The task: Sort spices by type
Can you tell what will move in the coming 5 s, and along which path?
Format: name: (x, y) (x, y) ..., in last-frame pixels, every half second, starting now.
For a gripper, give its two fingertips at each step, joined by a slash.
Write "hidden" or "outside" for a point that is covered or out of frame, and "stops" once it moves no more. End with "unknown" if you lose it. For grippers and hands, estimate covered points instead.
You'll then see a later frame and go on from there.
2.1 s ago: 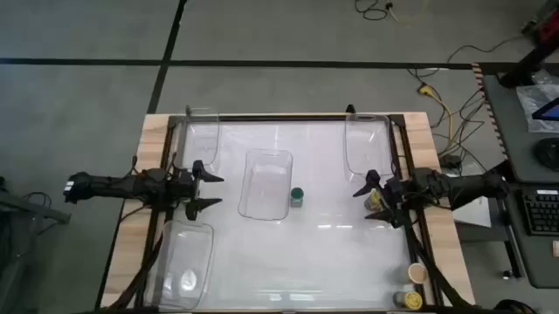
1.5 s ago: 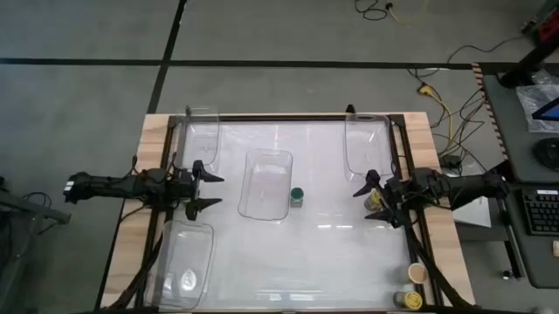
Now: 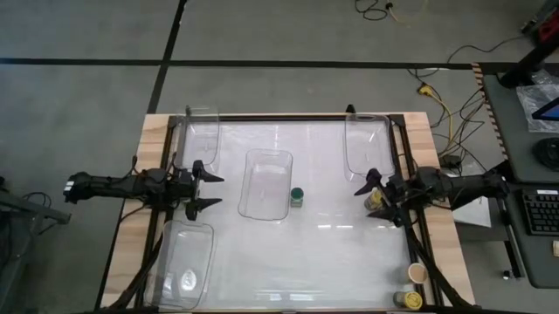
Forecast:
green-capped spice jar: (297, 197) (297, 197) (297, 197) (297, 197) (297, 197) (297, 197) (297, 197) (297, 197) (297, 197) (294, 193) (286, 186)
robot's right gripper: (366, 215)/(354, 196) (375, 209)/(361, 189) (402, 213)/(383, 190) (324, 229)/(311, 205) (309, 212)/(306, 190) (299, 202)/(300, 183) (296, 204)/(298, 185) (294, 205)/(297, 186) (294, 201)/(295, 189) (298, 196)/(299, 185) (285, 189)/(287, 178)

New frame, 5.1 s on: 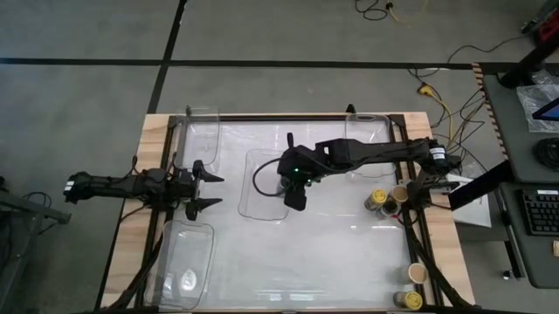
green-capped spice jar: (285, 184) (275, 191) (275, 198) hidden hidden hidden hidden hidden (279, 202) stops
robot's right gripper: (283, 189)/(285, 178) (274, 200)/(277, 189) (271, 206)/(275, 196) (271, 210)/(274, 199) (272, 208)/(275, 197) (277, 207)/(279, 197) (275, 207)/(278, 195) (275, 207)/(278, 195) (274, 202)/(278, 185) (291, 188)/(293, 168) (289, 186)/(291, 169)

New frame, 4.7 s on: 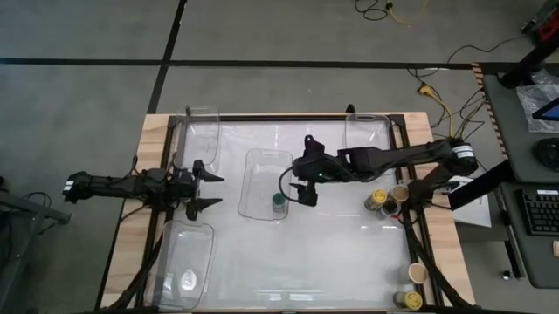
green-capped spice jar: hidden hidden hidden (191, 200) (191, 200) (191, 200) (191, 200) (192, 200) (193, 199) (203, 197) (218, 194)
robot's left gripper: (224, 180)/(222, 199) (221, 180)/(215, 199) (221, 184)/(215, 203) (202, 170)/(202, 190) (210, 175)/(206, 194) (195, 181)/(187, 198) (192, 186)/(183, 202) (191, 186)/(181, 201) (192, 190)/(186, 199) (200, 191)/(195, 202) (208, 184)/(206, 196)
robot's right gripper: (290, 183)/(293, 164) (291, 194)/(292, 178) (290, 213)/(291, 200) (290, 213)/(293, 200) (288, 209)/(292, 197) (290, 207)/(294, 196) stops

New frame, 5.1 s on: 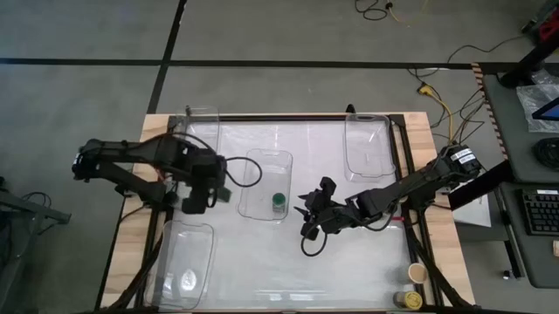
green-capped spice jar: (221, 193) (244, 196) (258, 197) (264, 198) (267, 200) stops
robot's left gripper: (214, 184)/(211, 195) (238, 187)/(236, 199) (250, 186)/(249, 197) (255, 187)/(254, 198) (256, 192)/(255, 202) stops
robot's right gripper: (294, 206)/(298, 197) (303, 212)/(306, 203) (312, 211)/(314, 204) stops

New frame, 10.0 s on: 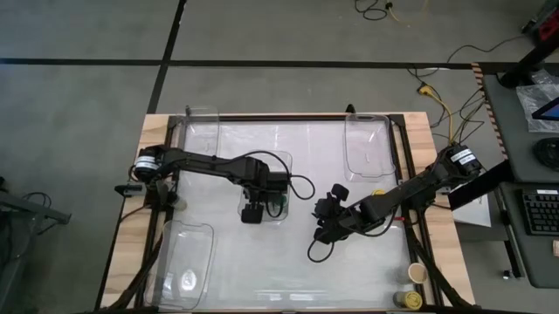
robot's left gripper: (260, 196)/(258, 208) (260, 195)/(257, 207) (263, 193)/(260, 209) (265, 194)/(261, 212) (269, 192)/(267, 209) (272, 188)/(271, 206) (260, 184)/(256, 202) (260, 182)/(258, 200) stops

